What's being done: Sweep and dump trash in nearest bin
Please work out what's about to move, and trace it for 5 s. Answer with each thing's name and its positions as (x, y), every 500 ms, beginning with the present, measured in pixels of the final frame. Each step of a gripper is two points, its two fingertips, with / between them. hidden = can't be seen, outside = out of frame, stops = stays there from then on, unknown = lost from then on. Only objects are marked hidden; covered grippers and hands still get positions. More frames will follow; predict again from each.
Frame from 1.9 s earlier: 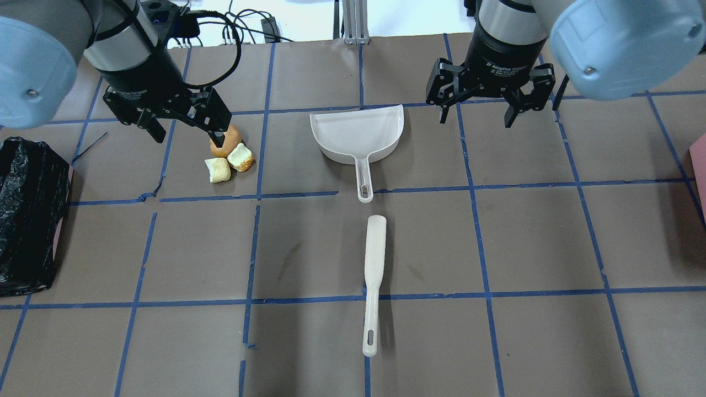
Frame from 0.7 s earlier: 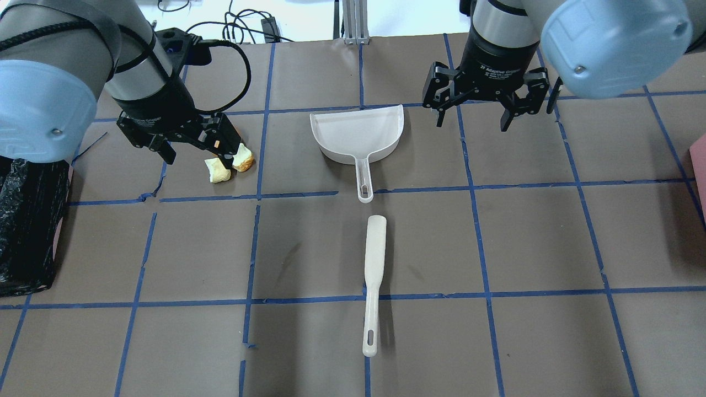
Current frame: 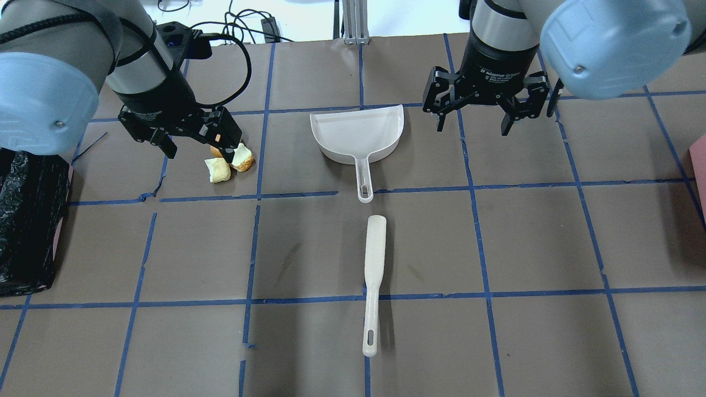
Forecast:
robot's left gripper: (178, 155)/(230, 158) (196, 149)/(247, 149) (250, 136)/(296, 135) (290, 135)/(333, 134) (317, 150)/(358, 151) (330, 166)/(371, 166) (341, 183)/(381, 185) (353, 183)/(392, 187) (345, 190)/(382, 194) (346, 189)/(381, 193) (354, 190)/(378, 192)
robot's right gripper: (442, 126)/(501, 130) (442, 133)/(501, 137) (448, 150)/(507, 153) (452, 149)/(511, 152) (465, 141)/(525, 143) (474, 139)/(534, 141) stops

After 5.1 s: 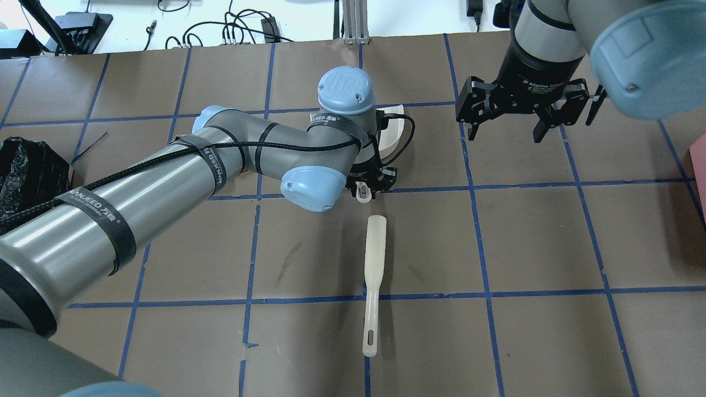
white dustpan: (357, 139) (376, 139) (362, 116) (309, 95) (251, 94) (194, 100) (136, 107) (135, 116) (128, 124) (123, 135) (128, 147)
robot's left gripper: (356, 190)/(376, 192) (359, 188)/(373, 189) (346, 169)/(361, 170) (286, 147)/(302, 148) (195, 129)/(211, 132) (102, 126)/(118, 131) (60, 142)/(72, 151) (59, 151)/(69, 160) (47, 154)/(55, 164) (35, 163)/(43, 173) (39, 170)/(44, 180)
robot's right gripper: (473, 135)/(533, 138) (473, 134)/(533, 137) (473, 134)/(533, 137) (472, 136)/(532, 139) (454, 148)/(513, 156) (387, 192)/(443, 203) (345, 230)/(399, 240) (324, 263)/(372, 272) (337, 297)/(385, 311) (348, 314)/(394, 333) (347, 313)/(392, 333)

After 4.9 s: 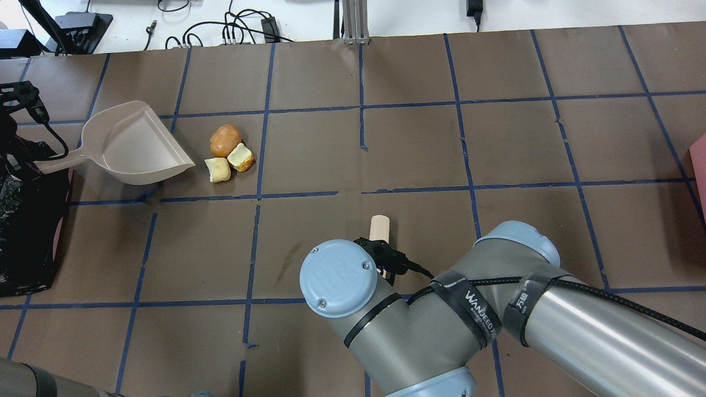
white dustpan: (128, 147) (130, 149) (131, 152) (133, 156) stops
white hand brush: (374, 281) (374, 281) (374, 281) (374, 281) (374, 281) (374, 281) (374, 281) (374, 281) (374, 281) (374, 281) (390, 277)
robot's left gripper: (38, 169)/(44, 180) (39, 167)/(44, 178) (43, 164)/(46, 176) (48, 159)/(48, 172) (51, 160)/(51, 173) stops
robot's right gripper: (348, 313)/(393, 333) (348, 311)/(393, 331) (348, 311)/(393, 331) (348, 310)/(393, 330) (349, 312)/(394, 332) (353, 318)/(397, 340) (354, 318)/(396, 341) (355, 320)/(395, 344) (359, 323)/(395, 344) (364, 327)/(388, 341) (368, 327)/(380, 333)

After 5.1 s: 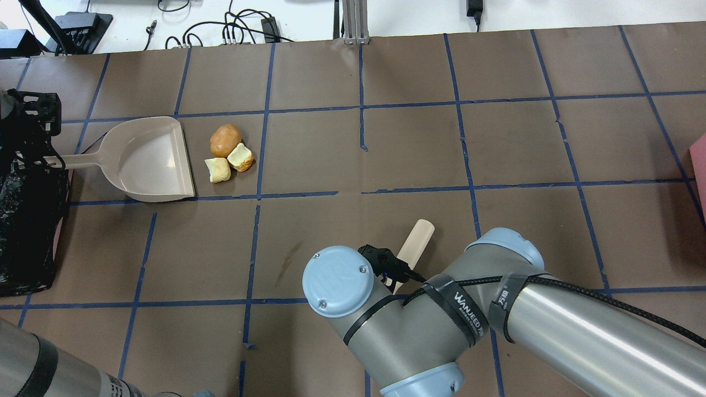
white dustpan: (136, 159) (136, 159) (136, 159) (136, 159) (134, 159) (132, 159) (147, 156) (151, 157) stops
white hand brush: (394, 276) (383, 258) (354, 230) (334, 210) (318, 199) (302, 190) (298, 185) (295, 183) (284, 179) (273, 174) (267, 166)
robot's left gripper: (54, 162)/(54, 174) (54, 162)/(54, 174) (52, 162)/(53, 174) (52, 162)/(52, 174) (50, 163)/(50, 175) (47, 158)/(47, 170) (66, 151)/(65, 163) (72, 145)/(70, 158) (77, 148)/(74, 161) stops
robot's right gripper: (367, 324)/(379, 330) (355, 304)/(368, 309) (342, 283)/(356, 285) (327, 262)/(341, 262) (306, 238)/(319, 237) (296, 230)/(308, 229) (294, 228)/(306, 227) (292, 226)/(305, 225) (282, 220)/(294, 218) (274, 212)/(285, 211) (264, 204)/(275, 203)

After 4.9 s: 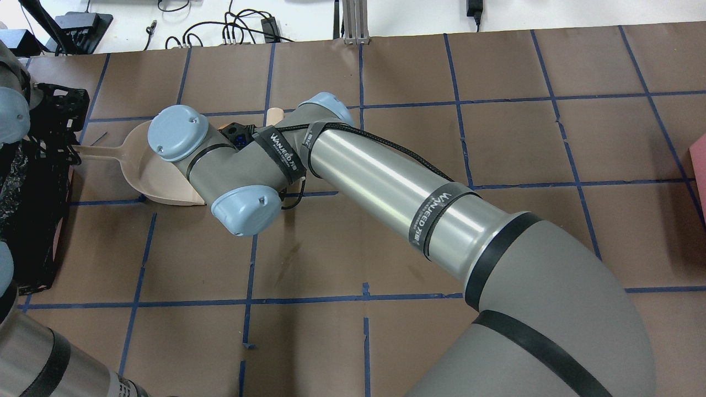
white hand brush: (268, 167) (256, 164) (254, 166) (250, 167) (245, 168) (239, 169) (229, 170) (218, 173) (208, 175) (199, 177) (197, 175)
round orange-brown bun: hidden (225, 140) (225, 140) (225, 140) (224, 139) (221, 138) (209, 137) (199, 137) (189, 137) (181, 136) (178, 135)
robot's right gripper: (266, 205)/(278, 204) (251, 202)/(263, 201) (251, 203)/(262, 202) (246, 205)/(257, 203) (243, 210)/(254, 209) (233, 209)/(244, 208) (224, 212)/(234, 211) (215, 212)/(226, 211) (207, 217)/(218, 215) (195, 221)/(207, 220) (188, 222)/(200, 220)

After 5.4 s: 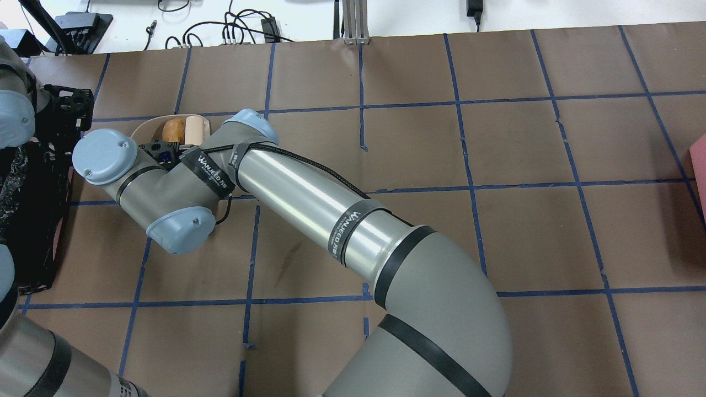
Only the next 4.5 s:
white dustpan: (159, 158) (160, 156) (162, 154) (163, 152) (164, 150) (162, 142) (143, 135) (86, 128) (34, 128) (0, 143)
white hand brush: (195, 173) (198, 168) (206, 162) (225, 153) (249, 146) (299, 160) (338, 182) (346, 198) (351, 208) (352, 206)
round orange-brown bun: (175, 135) (177, 133) (178, 131) hidden hidden (171, 122) (151, 113) (91, 106) (50, 100) hidden
bread piece with crust: hidden hidden hidden hidden hidden (187, 146) (168, 138) (112, 132) (53, 131) (0, 145)
pale yellow bread piece: hidden hidden hidden hidden (186, 174) (186, 166) (168, 159) (114, 153) (55, 152) (0, 165)
robot's left gripper: (85, 152)/(83, 164) (85, 152)/(84, 164) (91, 150)/(90, 162) (91, 149)/(90, 161) (88, 147)/(87, 159) (88, 145)/(88, 157) (66, 147)/(67, 159) (7, 148)/(9, 161) outside outside
robot's right gripper: (188, 217)/(200, 216) (189, 212)/(201, 211) (193, 206)/(206, 206) (211, 195)/(224, 194) (245, 194)/(257, 193) (292, 207)/(305, 207) (340, 238)/(353, 238) (350, 255)/(363, 255) stops

